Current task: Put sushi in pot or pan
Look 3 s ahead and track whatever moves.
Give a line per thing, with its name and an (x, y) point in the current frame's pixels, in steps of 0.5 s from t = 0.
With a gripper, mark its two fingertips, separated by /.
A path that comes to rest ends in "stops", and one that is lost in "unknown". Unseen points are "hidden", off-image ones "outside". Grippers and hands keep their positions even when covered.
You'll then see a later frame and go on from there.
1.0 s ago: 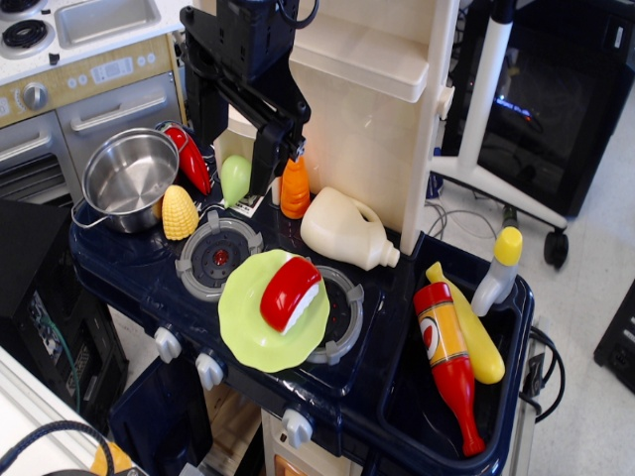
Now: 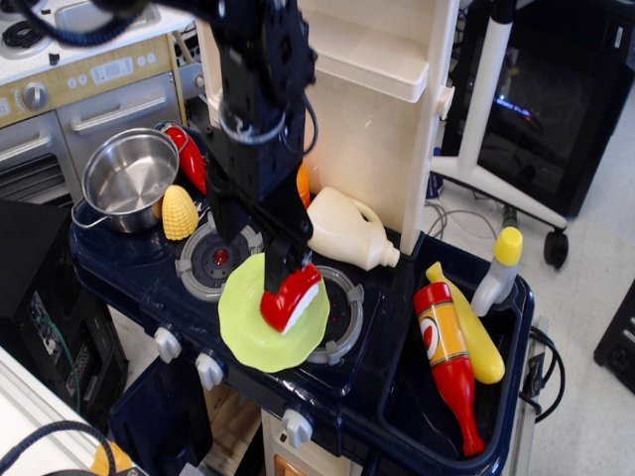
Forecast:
red and white sushi: (291, 295) (291, 295) (296, 307) (281, 323) (264, 325) (194, 246) (96, 168)
black robot gripper: (227, 241)/(272, 292) (257, 255)/(302, 301) (275, 275)/(317, 317) (271, 292)/(306, 327) (257, 291)/(291, 320) (198, 214)/(228, 243) (109, 144)/(133, 177)

